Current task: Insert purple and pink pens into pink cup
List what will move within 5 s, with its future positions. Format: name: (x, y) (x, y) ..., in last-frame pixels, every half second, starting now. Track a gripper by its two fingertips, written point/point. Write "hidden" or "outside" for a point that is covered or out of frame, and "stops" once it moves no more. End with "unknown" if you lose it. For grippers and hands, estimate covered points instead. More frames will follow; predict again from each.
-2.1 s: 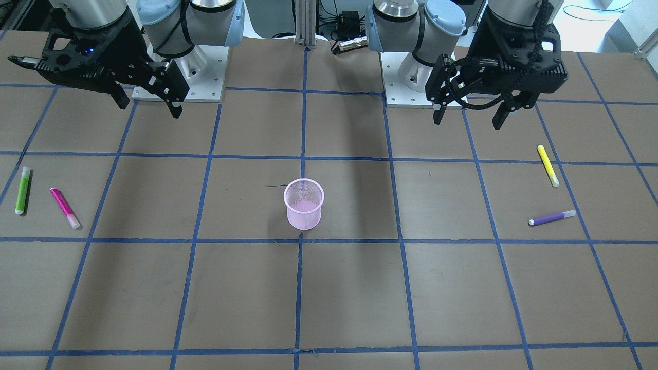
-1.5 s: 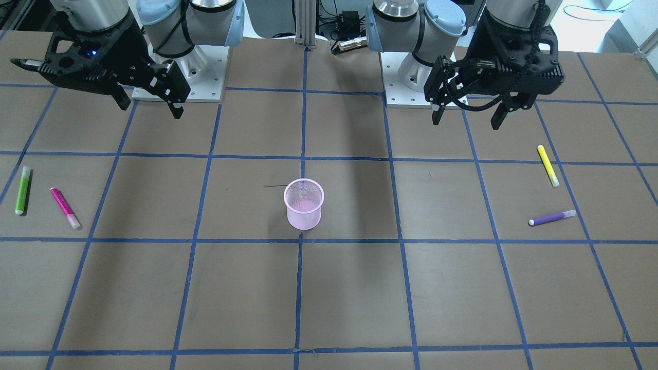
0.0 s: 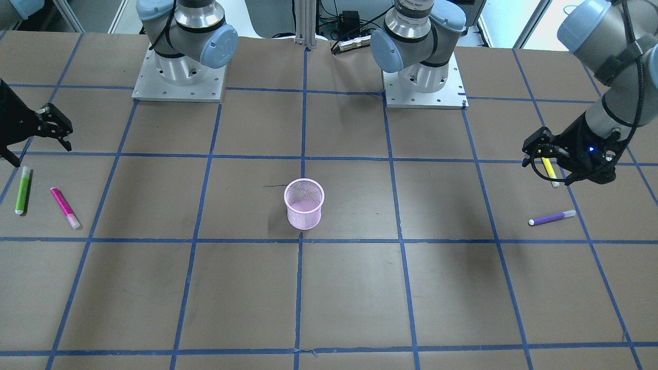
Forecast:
pink pen: (65, 208) (65, 208) (65, 208) (65, 208) (65, 208) (56, 203) (57, 200) (110, 202) (162, 201) (213, 196) (263, 191)
purple pen: (552, 218) (552, 218) (552, 218) (552, 218) (552, 218) (553, 220) (554, 222) (556, 223) (552, 222) (543, 220) (534, 218)
robot's left gripper: (564, 182)/(524, 165) (561, 210)/(527, 191) (562, 217)/(529, 198) (562, 224)/(531, 203) (558, 239)/(529, 216) (553, 240)/(527, 220) (542, 235)/(533, 228) (544, 235)/(539, 230) (542, 237)/(535, 232) (532, 232)/(526, 228) (520, 227)/(513, 223)
robot's right gripper: (69, 149)/(21, 163) (71, 167)/(32, 189) (65, 181)/(29, 204) (67, 189)/(35, 211) (65, 193)/(45, 207) (57, 196)/(50, 200) (44, 187)/(36, 191) (85, 182)/(76, 187) (172, 181)/(164, 186) (248, 181)/(244, 187) (273, 177)/(271, 183)

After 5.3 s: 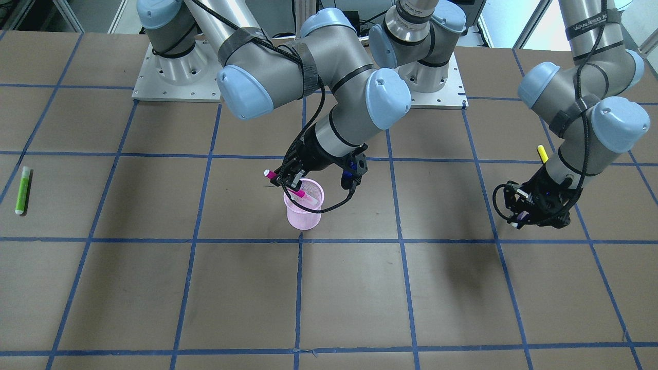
pink pen: (291, 188) (295, 194) (299, 200) stops
purple pen: (529, 217) (522, 217) (515, 217) (483, 210) (425, 196) (368, 182) (348, 184) (327, 186) (314, 189) (304, 194) (302, 200)
robot's left gripper: (516, 226)/(509, 222) (513, 227)/(506, 223) (505, 228)/(498, 224) (493, 227)/(486, 223) (434, 216)/(427, 211) (358, 195)/(351, 189) (315, 185)/(307, 179) (318, 200)/(308, 196) (319, 207)/(310, 204) (303, 210)/(294, 207) (299, 219)/(291, 216)
robot's right gripper: (277, 175)/(274, 181) (277, 173)/(275, 179) (282, 171)/(278, 183) (273, 156)/(255, 188) (201, 144)/(155, 171) (160, 139)/(103, 157) (165, 154)/(108, 167) (180, 127)/(129, 126) (191, 122)/(142, 119) (187, 117)/(137, 113) (172, 113)/(120, 107)

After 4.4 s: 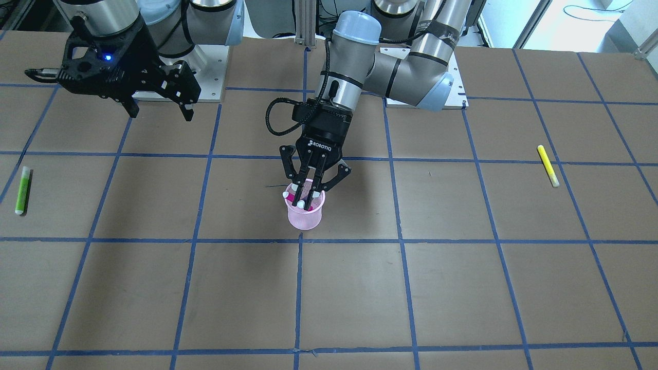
purple pen: (304, 193) (302, 199) (301, 205) (304, 209) (307, 213) stops
robot's left gripper: (304, 209)/(295, 206) (300, 218)/(292, 215) (299, 219)/(291, 216) (301, 221)/(293, 218) (304, 223)/(288, 217) (310, 223)/(283, 214) (310, 223)/(282, 214) (307, 221)/(280, 213) (307, 220)/(278, 212) stops
robot's right gripper: (188, 118)/(138, 114) (173, 113)/(121, 107) (172, 113)/(120, 107) (174, 108)/(122, 101) (181, 104)/(131, 99) (185, 107)/(136, 101) (178, 107)/(129, 101) stops

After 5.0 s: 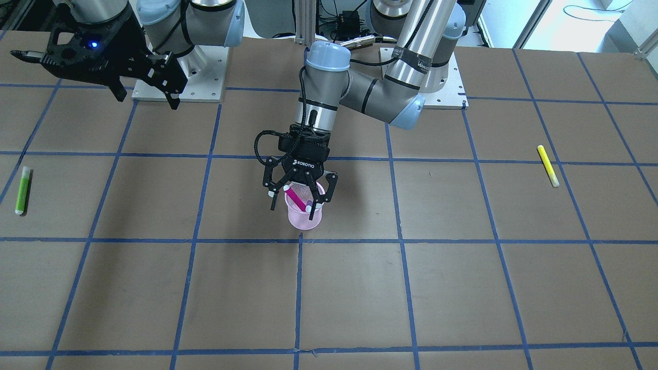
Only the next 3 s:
robot's left gripper: (307, 220)/(274, 211) (316, 229)/(277, 222) (386, 221)/(341, 217) (434, 170)/(384, 166) (471, 140)/(418, 135) (462, 140)/(408, 134) (462, 131)/(408, 124)

